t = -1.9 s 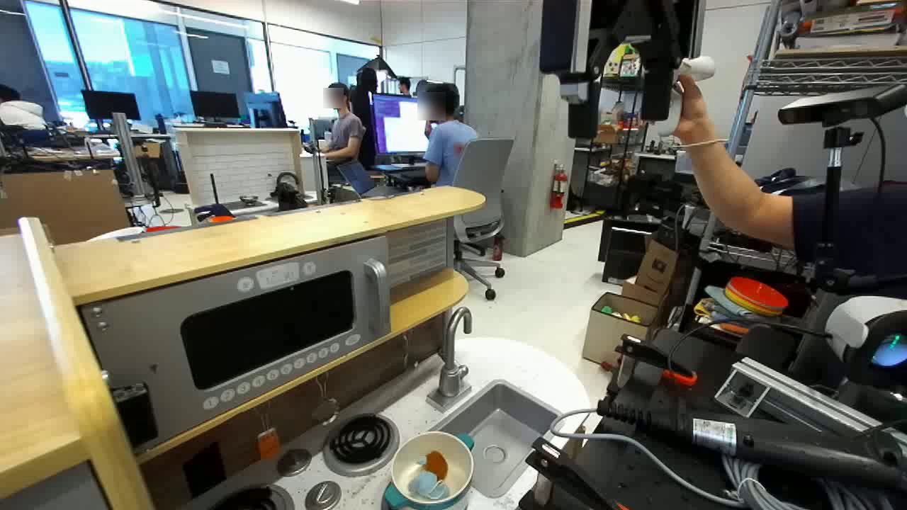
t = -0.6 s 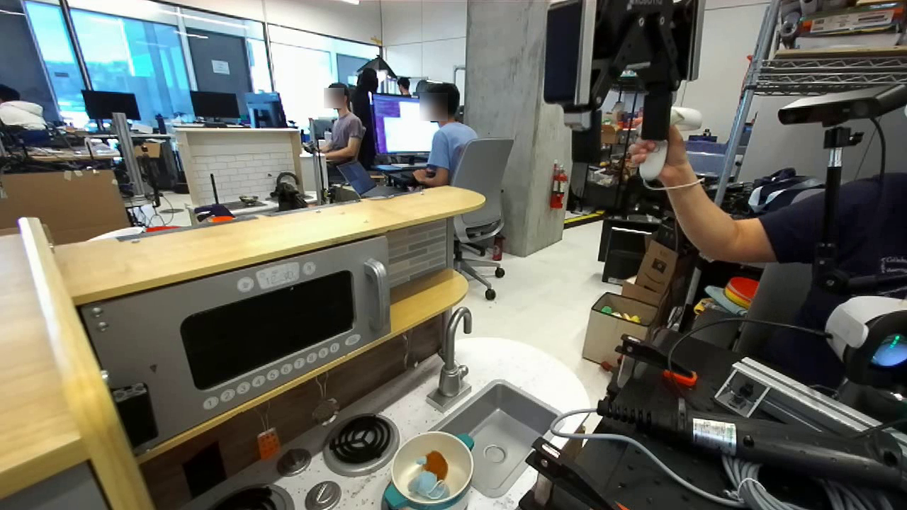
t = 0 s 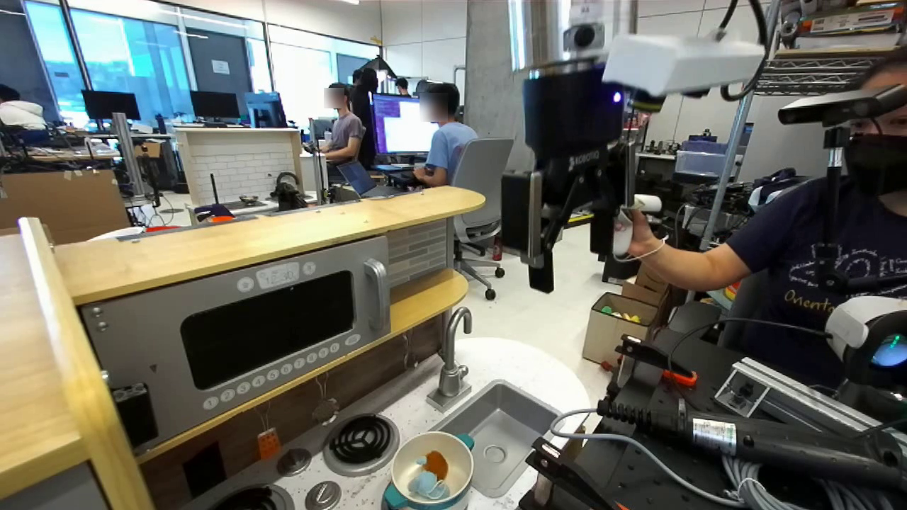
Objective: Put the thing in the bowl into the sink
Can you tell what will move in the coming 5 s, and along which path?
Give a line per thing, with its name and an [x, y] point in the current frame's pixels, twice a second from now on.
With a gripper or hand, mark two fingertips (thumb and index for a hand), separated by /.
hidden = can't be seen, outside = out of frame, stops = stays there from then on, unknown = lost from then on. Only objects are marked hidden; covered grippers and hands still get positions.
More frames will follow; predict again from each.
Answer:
white VR controller: [633, 221] [608, 264] [590, 290] [586, 297] [578, 305] [566, 307] [568, 305] [569, 309] [567, 308] [565, 312] [563, 317]
operator's hand: [632, 208]/[611, 217] [615, 253]/[593, 261] [597, 281]/[577, 286] [588, 292]/[571, 291] [579, 301]/[558, 303] [568, 304]/[548, 298] [569, 302]/[548, 292] [571, 305]/[549, 295] [569, 304]/[547, 295] [567, 308]/[545, 306] [566, 314]/[542, 318]
gripper: [599, 251]/[545, 284] [572, 341]/[526, 384] [543, 382]/[500, 427] [500, 401]/[460, 446] [473, 415]/[436, 460] [464, 420]/[428, 461] [450, 422]/[415, 462] [448, 423]/[414, 464] [447, 429]/[412, 472] [444, 437]/[409, 481] [450, 443]/[416, 488]

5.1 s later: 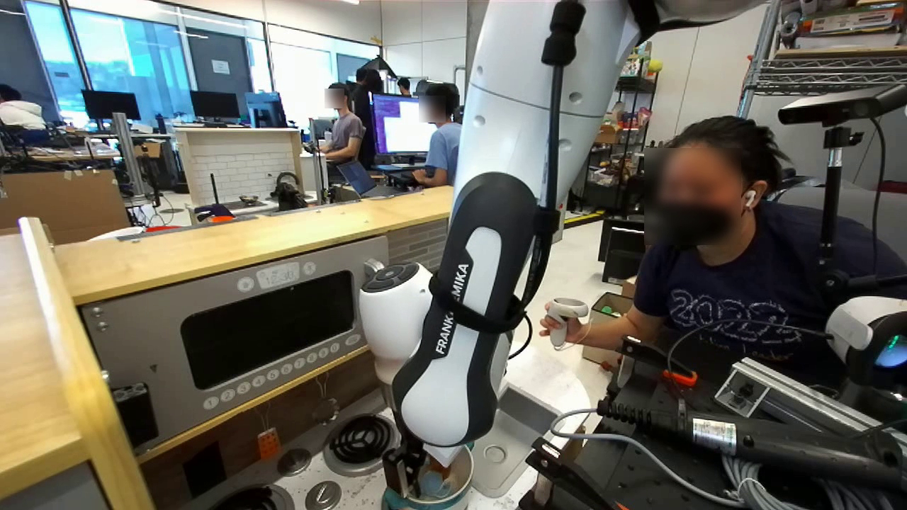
blue and orange plush toy: [431, 477] [437, 474] [444, 470] [447, 473] [452, 448] [477, 392] [516, 357] [532, 360] [529, 382] [520, 409] [510, 437]
white VR controller: [563, 317] [566, 311] [570, 305] [594, 263] [618, 236] [646, 226] [643, 242] [632, 270] [625, 286] [622, 289] [620, 291]
operator's hand: [565, 315]/[541, 320] [569, 307]/[546, 311] [572, 299]/[550, 302] [597, 258]/[575, 251] [621, 230]/[598, 222] [651, 221]/[627, 212] [648, 239]/[625, 231] [635, 269]/[612, 265] [628, 286]/[604, 283] [625, 290]/[601, 284] [622, 293]/[598, 286]
gripper: [451, 445]/[417, 489] [437, 458]/[423, 478] [429, 467]/[429, 468] [425, 460]/[425, 460] [431, 432]/[430, 433] [455, 370]/[455, 371] [502, 334]/[502, 335] [521, 336]/[521, 336] [518, 367]/[517, 368] [506, 385]/[506, 385] [506, 392]/[497, 408]

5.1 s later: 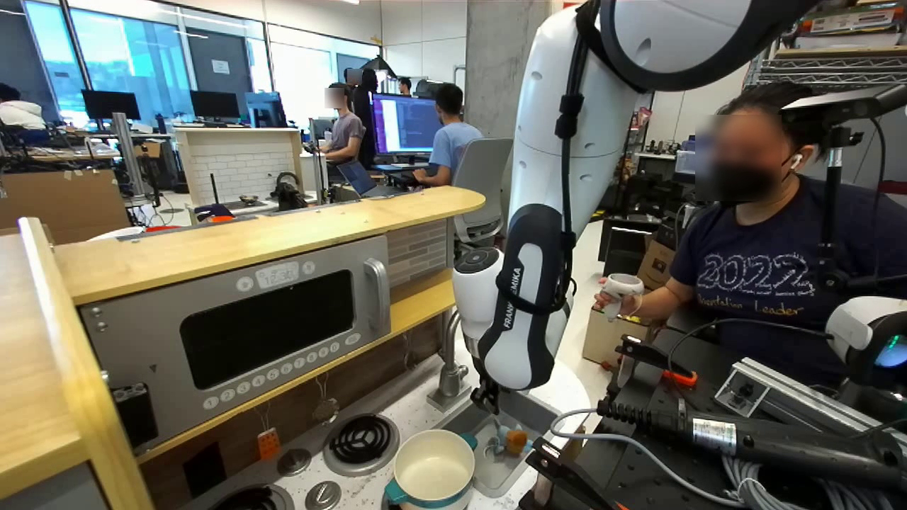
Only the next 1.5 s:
white VR controller: [619, 292] [652, 271] [684, 250] [706, 237]
operator's hand: [622, 293]/[598, 286] [655, 270]/[627, 268] [688, 246]/[656, 250] [710, 231]/[675, 238]
gripper: [506, 391]/[495, 410] [505, 364]/[486, 396] [526, 339]/[512, 372] [549, 337]/[540, 372]

